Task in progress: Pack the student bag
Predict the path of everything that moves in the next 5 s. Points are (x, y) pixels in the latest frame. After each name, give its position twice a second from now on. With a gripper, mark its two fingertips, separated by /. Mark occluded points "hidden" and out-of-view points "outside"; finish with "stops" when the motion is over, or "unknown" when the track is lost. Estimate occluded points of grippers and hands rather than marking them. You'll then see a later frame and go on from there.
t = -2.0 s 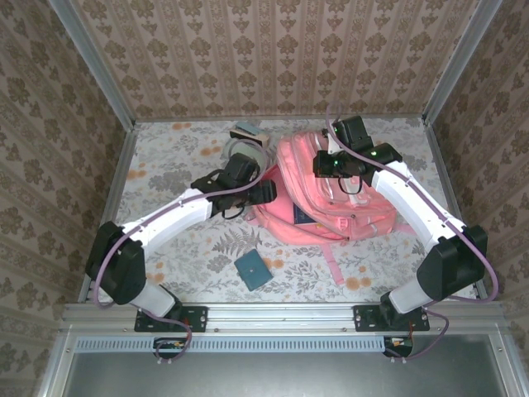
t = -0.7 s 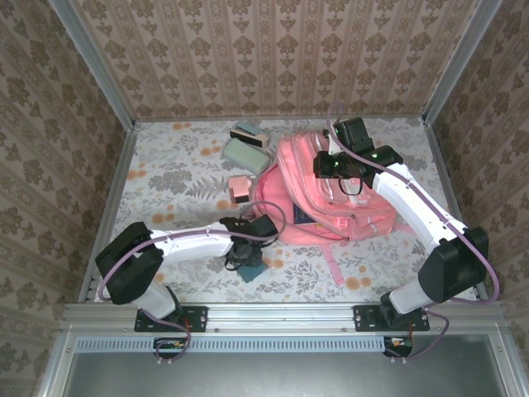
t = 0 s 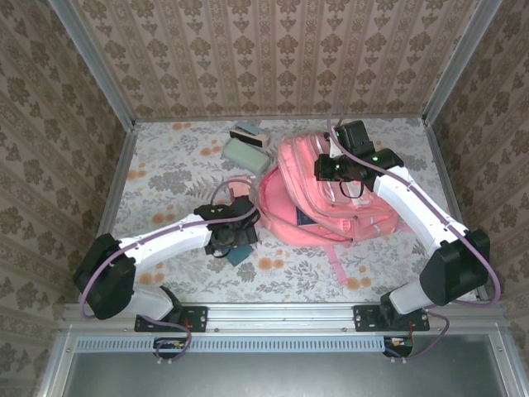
dark blue book: (318, 207) (318, 207) (318, 207) (318, 207) (318, 206) (317, 205) (316, 203) (317, 202) (317, 202) (322, 203) (332, 207)
robot's left gripper: (217, 244)/(247, 236) (225, 255)/(250, 239) (225, 258)/(243, 248) (238, 238)/(253, 232) (271, 204)/(285, 201) (308, 195)/(322, 194) (312, 176)/(326, 175) (310, 174)/(335, 170) (290, 186)/(313, 182) (302, 192)/(320, 186) (321, 196)/(339, 189)
robot's right gripper: (318, 169)/(318, 169) (318, 170)/(318, 170) (318, 169)/(318, 170) (318, 169)/(318, 170) (328, 159)/(328, 160) stops

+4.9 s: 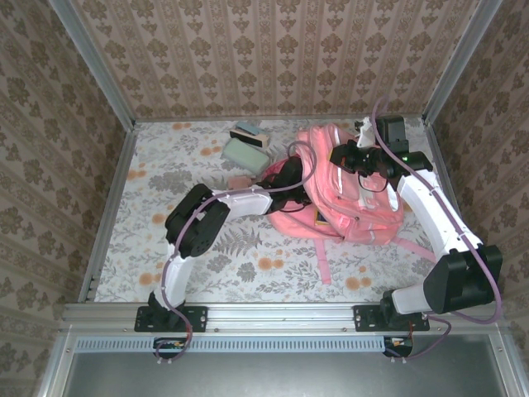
robot's left gripper: (323, 195)/(339, 189) (294, 187)/(316, 181) (245, 178)/(265, 177) (231, 180)/(251, 181) (229, 188)/(251, 188) (229, 191)/(250, 191) (232, 193)/(249, 193) (245, 188)/(264, 189) (247, 182)/(266, 183) (277, 191)/(295, 190) (293, 212)/(310, 214)

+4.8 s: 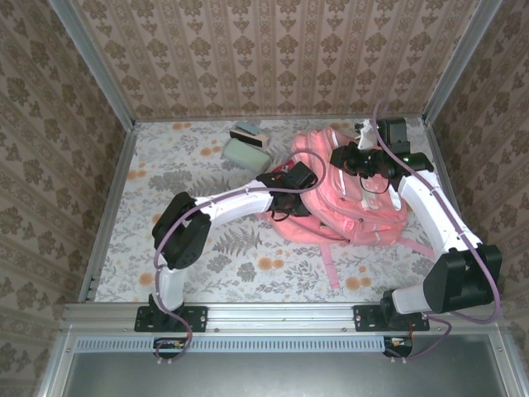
robot's left gripper: (291, 206)/(308, 207) (294, 221)/(311, 224) (285, 213)/(314, 217) (253, 176)/(282, 174) (239, 166)/(265, 157) (242, 167)/(264, 155) (245, 169)/(268, 157) (247, 163)/(270, 151) (244, 165)/(267, 152) (241, 170)/(264, 158) (233, 177)/(258, 167)
robot's right gripper: (328, 159)/(330, 160) (328, 160)/(330, 161) (327, 159)/(330, 161) (323, 160)/(326, 161) (318, 158)/(320, 159) (307, 166)/(313, 168) (300, 180)/(310, 181) (293, 189)/(307, 186) (291, 195)/(301, 191) (298, 189)/(299, 188) (307, 179)/(308, 179)

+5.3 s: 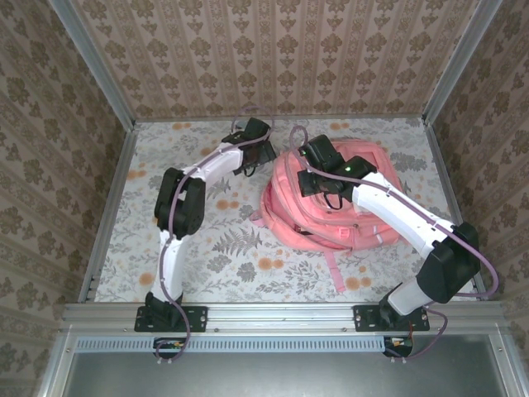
pale green case: hidden hidden hidden hidden (277, 164) hidden hidden hidden (287, 197) (281, 199) (277, 200)
dark blue book: hidden hidden hidden hidden (340, 217) (340, 217) (340, 217) (340, 217) (339, 217) (333, 219) (329, 220)
robot's left gripper: (242, 166)/(266, 156) (236, 174)/(260, 166) (237, 172)/(253, 167) (243, 170)/(262, 165) (274, 187)/(295, 185) (286, 197)/(306, 197) (272, 205)/(292, 207) (271, 205)/(295, 214) (260, 185)/(287, 191) (248, 144)/(274, 138) (254, 133)/(273, 123)
robot's right gripper: (307, 180)/(308, 180) (307, 181)/(308, 181) (307, 180)/(308, 180) (315, 172)/(316, 172) (332, 156)/(333, 157) (331, 159)/(332, 159) (331, 159)/(332, 159) (331, 159)/(332, 159) (330, 159)/(331, 159) (320, 162)/(321, 162) (317, 162)/(317, 162)

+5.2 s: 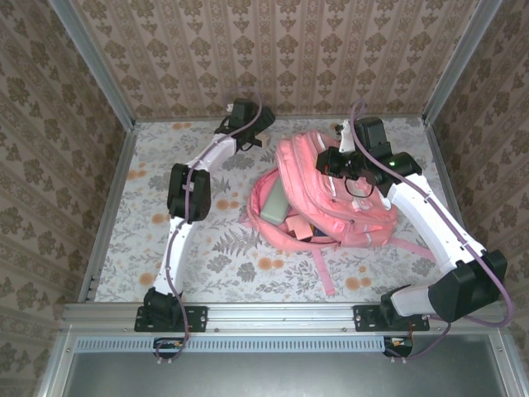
robot's left gripper: (251, 129)/(269, 117) (239, 156)/(257, 142) (227, 169)/(248, 157) (228, 152)/(251, 147) (235, 161)/(244, 161) (236, 168)/(245, 167) (275, 176)/(284, 174) (305, 197)/(315, 193) (294, 197)/(318, 191) (266, 180)/(283, 179) (243, 192)/(253, 193)
robot's right gripper: (316, 163)/(317, 163) (313, 164)/(314, 164) (309, 167)/(309, 167) (310, 167)/(311, 167) (311, 167)/(312, 167) (320, 156)/(321, 156) (324, 152)/(325, 152) (325, 153)/(325, 153) (326, 153)/(326, 153) (325, 153)/(325, 153) (319, 158)/(320, 158)

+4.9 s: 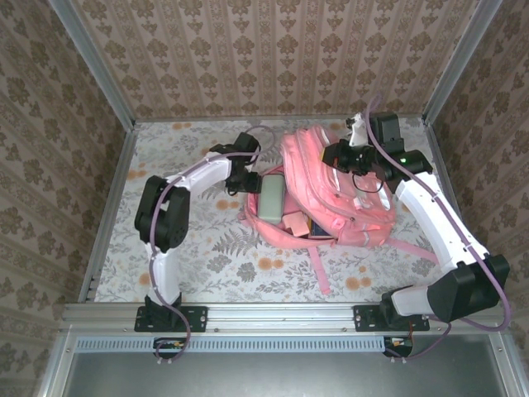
pink backpack: (322, 191) (312, 189) (301, 186) (303, 186) (306, 187) (306, 187) (299, 185) (287, 180) stops
small pink box: (296, 224) (303, 223) (311, 222) hidden hidden hidden hidden hidden hidden hidden hidden
pale green case: (271, 198) (273, 208) (274, 218) (277, 220) (280, 222) (280, 222) (280, 221) hidden hidden hidden hidden
dark blue book: (326, 220) (322, 210) (318, 199) hidden hidden hidden hidden hidden hidden hidden hidden
robot's left gripper: (241, 189)/(255, 190) (246, 196)/(246, 196) (252, 223)/(253, 223) (237, 226)/(260, 223) (226, 178)/(250, 173) (260, 150)/(278, 149) (272, 154)/(272, 154) (236, 177)/(236, 177) (262, 214)/(268, 212) (249, 225)/(264, 217) (255, 236)/(268, 221)
robot's right gripper: (321, 156)/(321, 157) (304, 160)/(304, 160) (278, 149)/(278, 149) (305, 162)/(317, 164) (317, 207)/(336, 215) (309, 222)/(328, 233) (303, 216)/(322, 226) (317, 194)/(336, 203) (325, 158)/(344, 166) (318, 181)/(338, 185) (292, 211)/(312, 205)

